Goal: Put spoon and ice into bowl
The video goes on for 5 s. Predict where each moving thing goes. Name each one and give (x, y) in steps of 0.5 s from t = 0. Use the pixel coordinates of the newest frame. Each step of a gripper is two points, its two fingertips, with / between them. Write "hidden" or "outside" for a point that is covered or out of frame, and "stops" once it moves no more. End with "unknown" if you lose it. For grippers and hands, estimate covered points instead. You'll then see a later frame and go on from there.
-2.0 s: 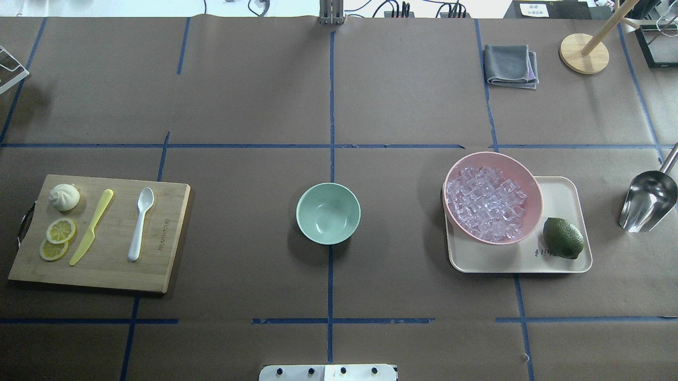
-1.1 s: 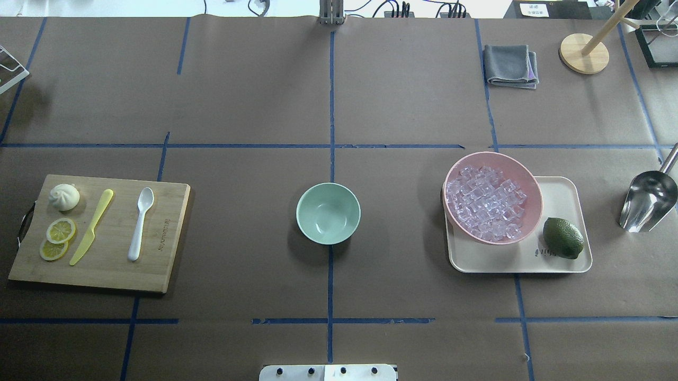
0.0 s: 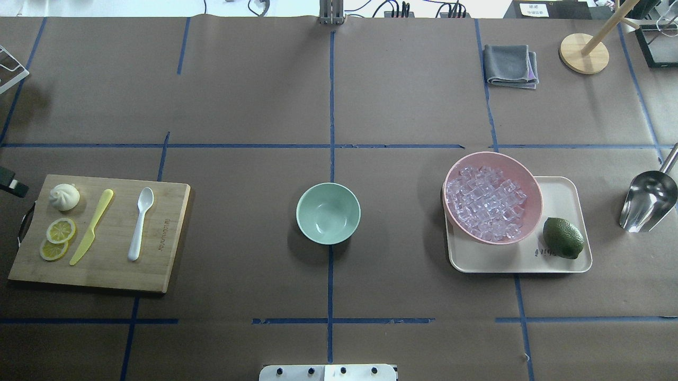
white plastic spoon: (141, 221) (141, 221) (141, 221) (141, 221) (141, 221) (141, 221) (141, 221) (145, 222) (148, 220) (191, 220) (257, 218)
robot's left gripper: outside/(25, 194) (81, 197)/(120, 202) (122, 206)/(159, 212) (125, 209)/(160, 215) (127, 212)/(157, 217) (130, 219)/(159, 224) (137, 223)/(154, 226) (143, 224)/(151, 225) (146, 223)/(153, 224) (186, 218)/(193, 218) (266, 222)/(273, 222)

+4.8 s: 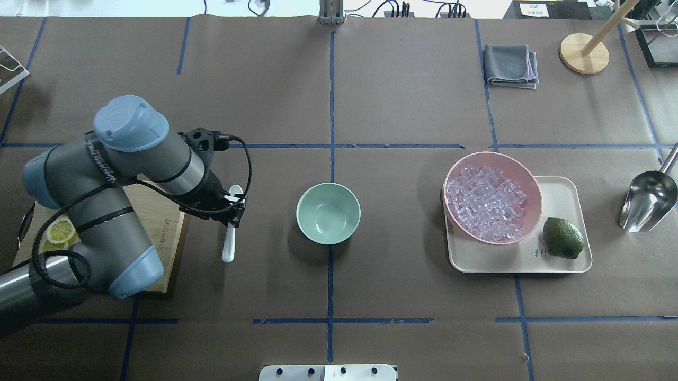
white plastic spoon: (232, 221) (284, 216) (322, 215) (327, 224) stops
robot's left gripper: (230, 223)/(237, 222) (295, 217)/(301, 216) (321, 216)/(328, 216) (323, 220)/(332, 220) (312, 218)/(342, 217) (267, 204)/(298, 203) (182, 188)/(212, 189) (147, 187)/(178, 189) stops
robot's right gripper: outside outside outside outside outside (627, 175)/(666, 175) (507, 176)/(547, 174) (478, 202)/(515, 194) (478, 208)/(513, 198) (483, 208)/(506, 202) (487, 208)/(498, 205)

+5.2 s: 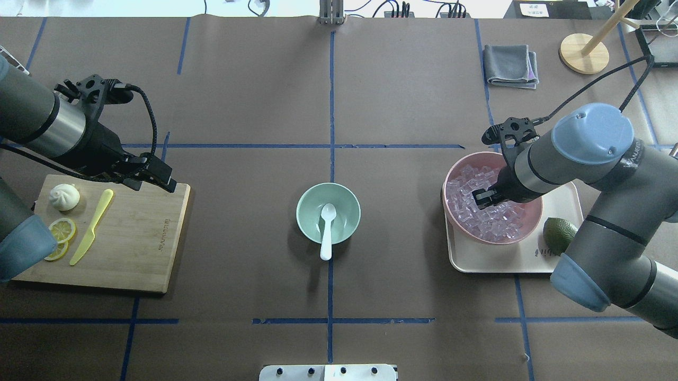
clear ice cube: (481, 204) (431, 192) (362, 199) (328, 208) (328, 211) (329, 207) stops
robot's left gripper: (142, 186)/(174, 188) (138, 189)/(170, 190) (133, 189)/(167, 191) (130, 188)/(167, 190) (130, 188)/(168, 190) (130, 188)/(168, 190) (114, 189)/(152, 192) (40, 188)/(76, 198) outside outside outside
robot's right gripper: (480, 205)/(491, 202) (426, 193)/(438, 192) (357, 202)/(369, 204) (334, 209)/(346, 211) (329, 211)/(341, 212) (316, 208)/(340, 211) (349, 196)/(389, 202) (503, 175)/(543, 180) (641, 184)/outside outside outside

